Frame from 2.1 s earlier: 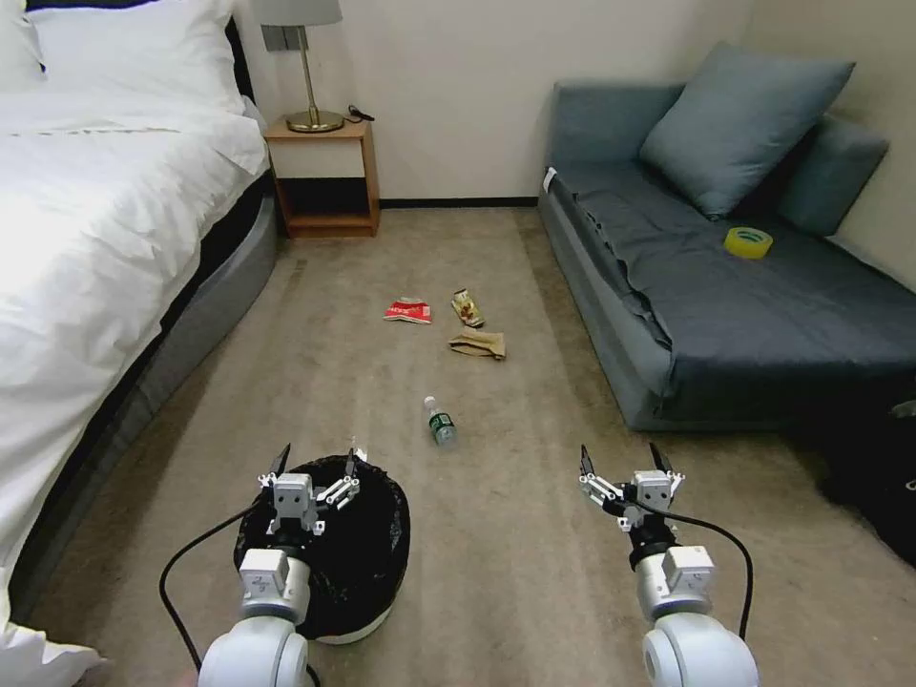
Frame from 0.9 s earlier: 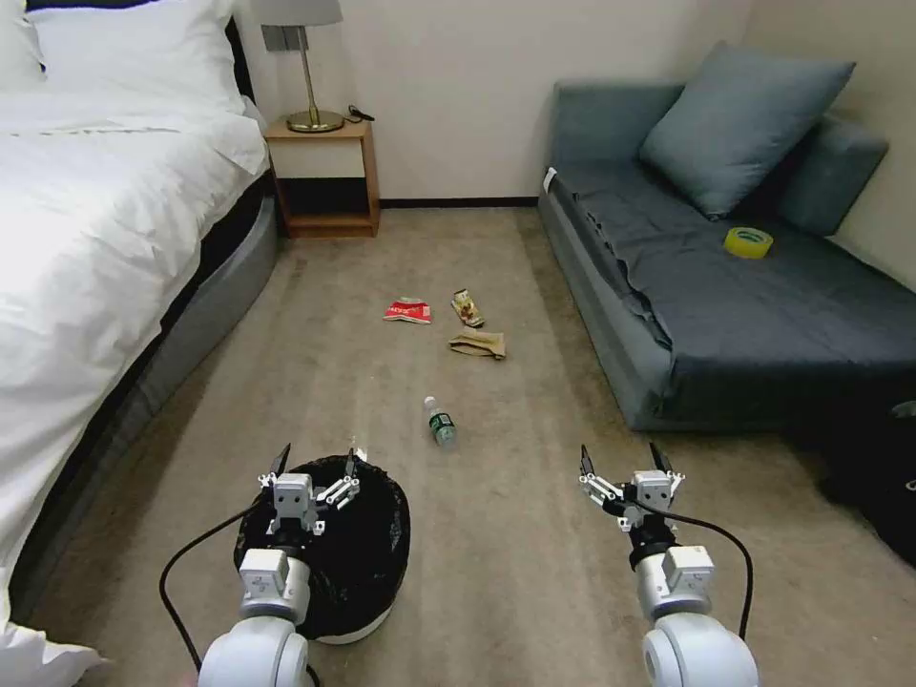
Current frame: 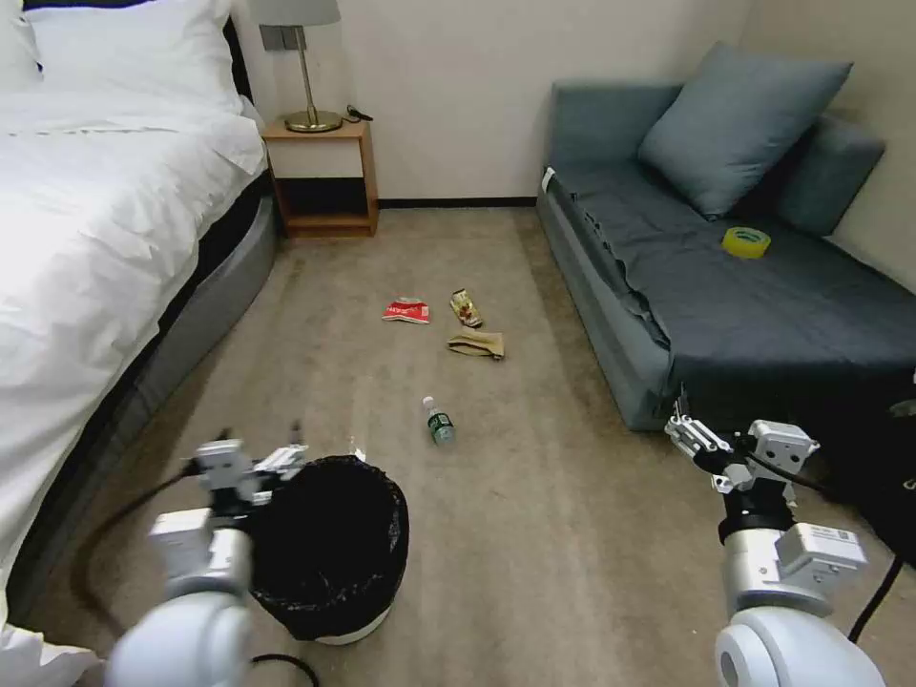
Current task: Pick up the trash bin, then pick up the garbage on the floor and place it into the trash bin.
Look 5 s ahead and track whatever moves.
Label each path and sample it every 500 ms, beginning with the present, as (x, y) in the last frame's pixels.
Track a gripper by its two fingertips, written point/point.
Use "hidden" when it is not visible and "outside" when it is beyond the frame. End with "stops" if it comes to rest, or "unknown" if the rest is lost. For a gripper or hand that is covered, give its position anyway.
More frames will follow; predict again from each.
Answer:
trash bin with black liner: (323, 548) (323, 548) (323, 548) (323, 548) (325, 551) (331, 555) (314, 527) (282, 497) (270, 499) (264, 497) (258, 495)
plastic bottle with green label: (439, 422) (439, 422) (439, 422) (439, 422) (439, 422) (439, 422) (439, 422) (439, 422) (439, 435) (437, 484) (436, 533)
brown paper bag: (478, 345) (478, 345) (478, 345) (478, 345) (478, 345) (478, 345) (478, 345) (478, 345) (479, 353) (480, 385) (482, 416)
gold snack wrapper: (467, 308) (467, 308) (467, 308) (467, 308) (467, 308) (467, 308) (467, 308) (467, 308) (467, 314) (468, 340) (469, 365)
red and white wrapper: (408, 311) (408, 311) (408, 311) (408, 311) (408, 311) (408, 311) (408, 311) (408, 311) (407, 317) (403, 343) (399, 369)
robot's left gripper: (224, 437)/(297, 427) (184, 453)/(262, 443) (197, 515)/(269, 499) (224, 554)/(287, 536) (241, 558)/(284, 545) (264, 551)/(273, 548) (249, 529)/(251, 528) (200, 495)/(203, 494) (188, 503)/(190, 502) (185, 504)/(187, 504) (179, 503)/(181, 502)
robot's right gripper: (774, 405)/(683, 390) (769, 409)/(679, 395) (768, 408)/(679, 394) (764, 409)/(676, 395) (763, 407)/(675, 394) (766, 404)/(678, 390) (764, 400)/(680, 382) (767, 387)/(683, 370) (734, 384)/(653, 375) (740, 387)/(656, 379) (736, 379)/(651, 374)

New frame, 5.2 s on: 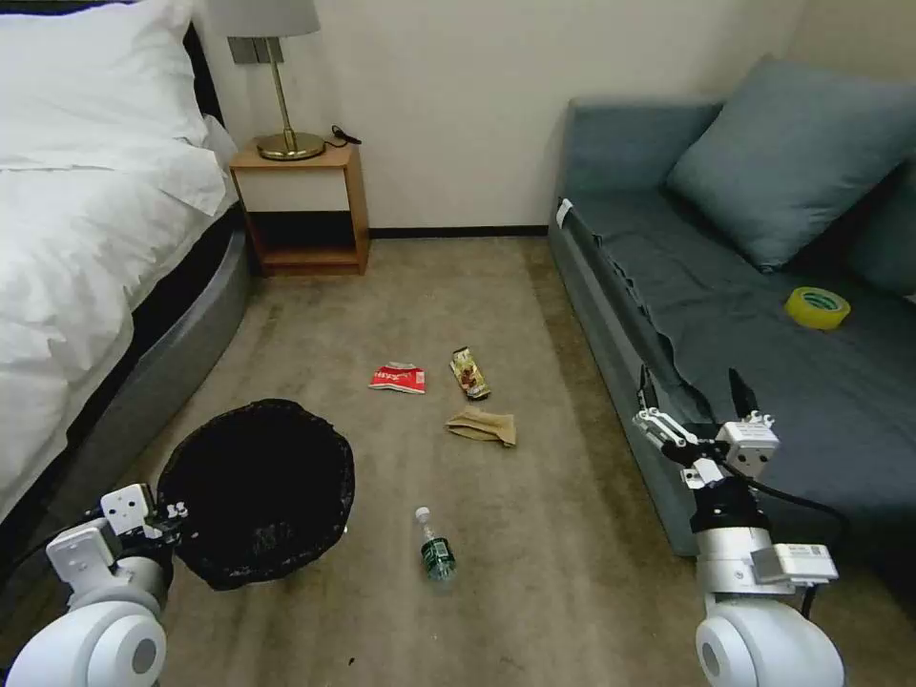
trash bin with black liner: (256, 494) (243, 493) (236, 506) (222, 511) (208, 514) (203, 511) (202, 512) (213, 512) (253, 502) stops
plastic bottle with green label: (435, 550) (437, 545) (437, 545) (437, 545) (437, 545) (437, 545) (435, 540) (424, 428) (276, 464) hidden hidden
robot's left gripper: (176, 499)/(178, 498) (162, 497)/(164, 496) (159, 512)/(161, 511) (139, 517)/(141, 516) (122, 523)/(124, 522) (117, 520)/(119, 519) (117, 522)/(119, 521) (134, 522)/(137, 521) (173, 509)/(175, 508) stops
robot's right gripper: (728, 376)/(645, 374) (603, 426)/(542, 427) (521, 510)/(472, 528) (483, 528)/(438, 554) (451, 520)/(409, 547) (456, 540)/(425, 562) (450, 539)/(439, 547) (421, 432)/(411, 436) (297, 482)/(285, 490) (293, 492)/(258, 514) (342, 421)/(278, 450)

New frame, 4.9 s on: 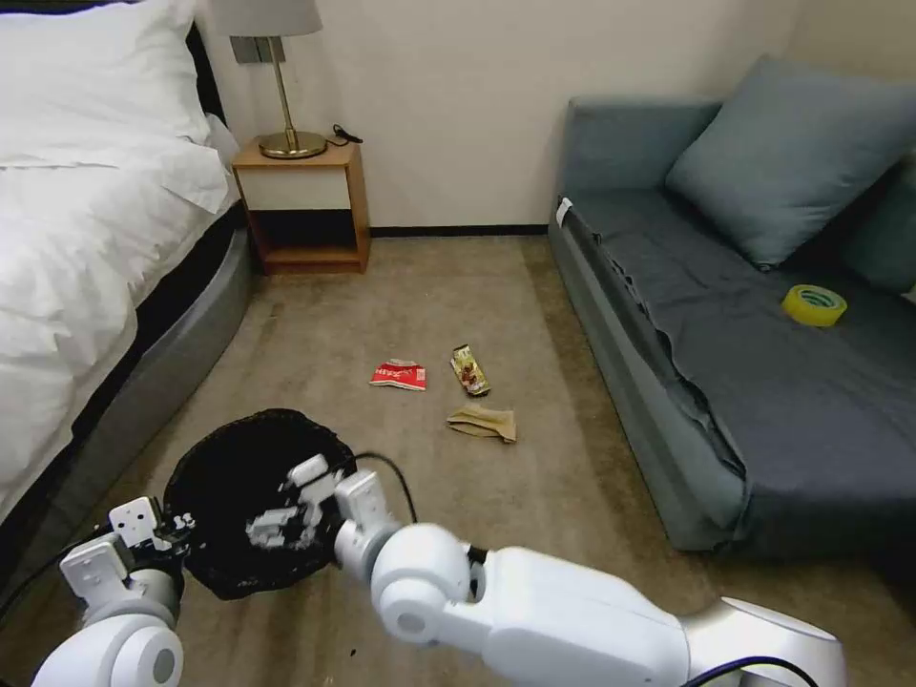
trash bin with black liner: (261, 502) (248, 502) (235, 502) (226, 503) (218, 505) (209, 505) (200, 508) (189, 517) (178, 526) stops
plastic bottle with green label: hidden hidden (261, 540) (257, 541) (250, 542) (243, 541) (236, 544) (226, 551) (217, 558) stops
brown paper bag: (484, 422) (484, 422) (484, 422) (484, 443) (484, 477) (488, 542) (488, 542) (488, 542) (488, 542) (488, 537) (486, 523)
gold snack wrapper: (469, 371) (469, 371) (469, 371) (469, 386) (468, 411) (471, 459) stops
red and white wrapper: (399, 375) (399, 375) (399, 375) (396, 391) (391, 418) (384, 468) stops
robot's left gripper: (182, 510)/(183, 509) (177, 510)/(178, 509) (154, 514)/(156, 513) (146, 515)/(148, 514) (135, 520)/(137, 519) (126, 521)/(128, 520) (117, 525)/(119, 524) (101, 538)/(103, 537) (91, 546)/(93, 545) stops
robot's right gripper: (314, 469)/(251, 505) (532, 288)/(464, 306) (637, 364)/(559, 370) (624, 382)/(547, 387) (616, 378)/(541, 385) (602, 371)/(530, 381) (538, 371)/(485, 399) (501, 468)/(474, 507) (517, 500)/(499, 542) (512, 518)/(503, 541) (509, 525)/(509, 525)

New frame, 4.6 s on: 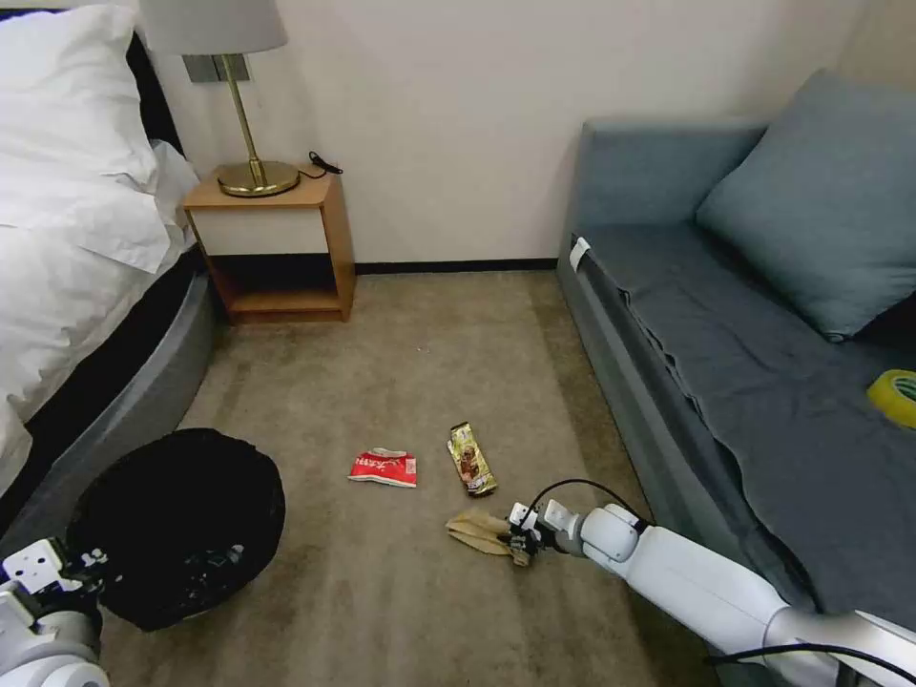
trash bin with black liner: (176, 528) (180, 524) (204, 518) (224, 514) (230, 512) (230, 508) (218, 507) (208, 507) (206, 509) stops
plastic bottle with green label: (215, 560) (219, 555) (239, 549) (255, 544) hidden (253, 534) (243, 534) (234, 534) (232, 535) stops
brown paper bag: (488, 535) (485, 520) (337, 490) (220, 474) (237, 505) (279, 516) (270, 515) (263, 514) stops
gold snack wrapper: (471, 459) (471, 459) (471, 459) (471, 459) (471, 459) (471, 459) (471, 459) (471, 465) (473, 490) (474, 516) (475, 531)
red and white wrapper: (384, 468) (384, 468) (384, 468) (384, 468) (384, 468) (384, 468) (384, 468) (383, 473) (380, 499) (377, 524) (375, 540)
robot's left gripper: (90, 547)/(92, 546) (96, 543)/(98, 542) (132, 536)/(134, 534) (147, 527)/(149, 526) (149, 526)/(151, 525) (148, 521)/(150, 520) (139, 523)/(141, 523) (126, 523)/(127, 522) (120, 524)/(122, 523) stops
robot's right gripper: (512, 520)/(505, 538) (501, 516)/(501, 516) (375, 429)/(375, 429) (242, 491)/(242, 491) (261, 491)/(245, 508) (382, 338)/(330, 368) (537, 282)/(466, 308) (598, 367)/(522, 376) (587, 370)/(512, 381) (578, 369)/(506, 382) (540, 381)/(479, 393)

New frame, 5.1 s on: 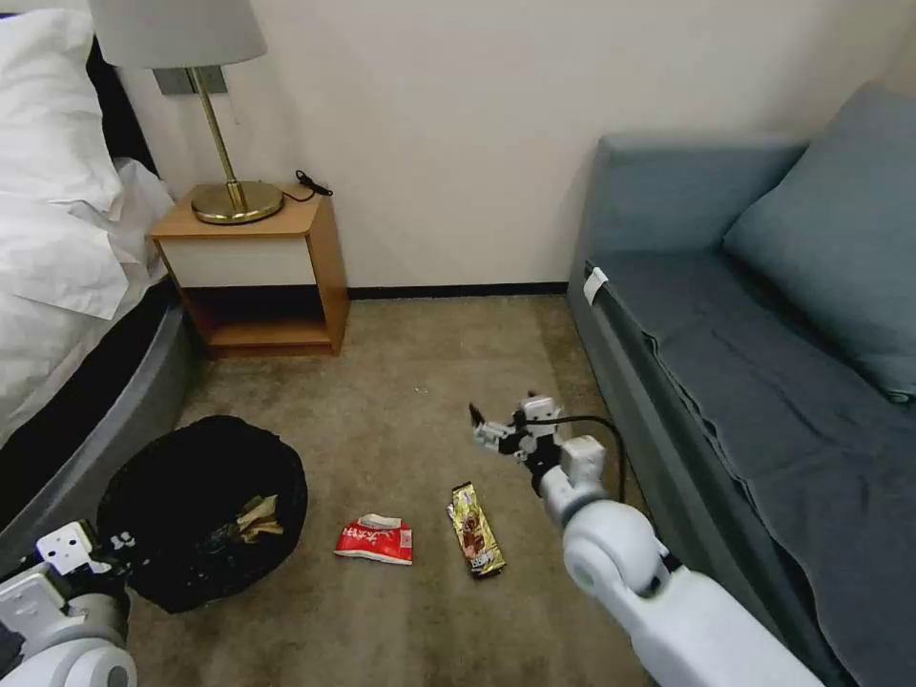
trash bin with black liner: (202, 512) (197, 522) (195, 527) (189, 530) (189, 530) (192, 529) (200, 525) (208, 522) (216, 518) stops
plastic bottle with green label: (228, 538) (223, 545) (220, 550) (215, 554) (215, 554) (217, 553) (224, 550) (231, 546) (235, 544) hidden hidden
brown paper bag: (258, 520) (253, 525) (250, 530) (246, 534) (246, 534) (247, 533) (254, 530) (261, 527) (267, 524) stops
gold snack wrapper: (475, 531) (475, 531) (475, 531) (475, 531) (475, 530) (471, 521) (457, 491) (443, 460) (387, 454) (266, 484) (237, 512)
robot's left gripper: (119, 530)/(120, 529) (114, 538)/(116, 537) (113, 544)/(115, 543) (105, 548)/(107, 547) (106, 548)/(107, 547) (107, 547)/(109, 546) (116, 543)/(118, 542) (122, 540)/(124, 538) (141, 531)/(142, 530) stops
robot's right gripper: (528, 402)/(473, 415) (507, 472)/(461, 482) (509, 495)/(466, 510) (510, 519)/(469, 536) (513, 523)/(473, 540) (502, 524)/(476, 535) (494, 524)/(490, 526) (476, 502)/(476, 502) (378, 414)/(377, 414) (268, 473)/(268, 473) (264, 490)/(238, 504)

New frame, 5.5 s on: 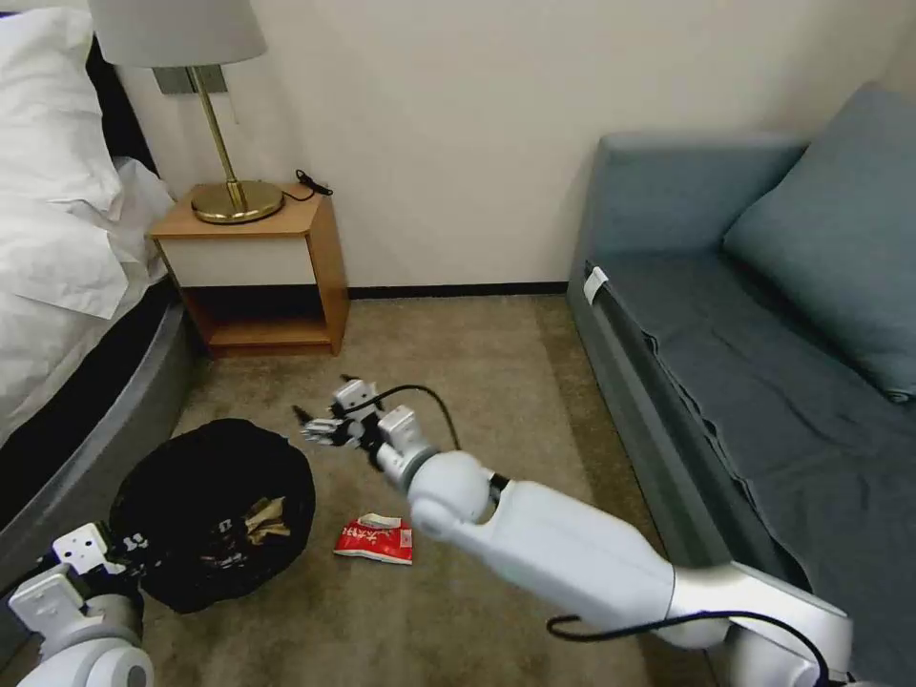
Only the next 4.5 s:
trash bin with black liner: (212, 515) (190, 522) (182, 521) (179, 524) (176, 527) (176, 526) (184, 522) (199, 516) (217, 511) (234, 506)
brown paper bag: (265, 520) (246, 527) (242, 524) (239, 526) (236, 529) (236, 528) (244, 524) (256, 520) (271, 516) (285, 512)
gold snack wrapper: (230, 541) (209, 550) (203, 548) (200, 551) (196, 554) (196, 554) (204, 550) (218, 545) (235, 541) (251, 536)
red and white wrapper: (375, 540) (375, 540) (375, 540) (375, 540) (375, 541) (372, 534) (366, 453) (338, 427) (296, 468) (255, 510)
robot's left gripper: (128, 531)/(130, 530) (105, 542)/(107, 540) (96, 544)/(98, 542) (86, 549)/(88, 548) (85, 552)/(87, 551) (88, 549)/(90, 548) (92, 544)/(94, 543) (120, 534)/(122, 532) (138, 525)/(140, 524) (156, 520)/(158, 519)
robot's right gripper: (353, 378)/(305, 411) (373, 431)/(352, 480) (395, 486)/(386, 535) (405, 505)/(396, 545) (398, 517)/(392, 539) (394, 527)/(394, 527) (398, 455)/(398, 455) (323, 379)/(323, 379) (246, 480)/(246, 481) (264, 472)/(248, 493)

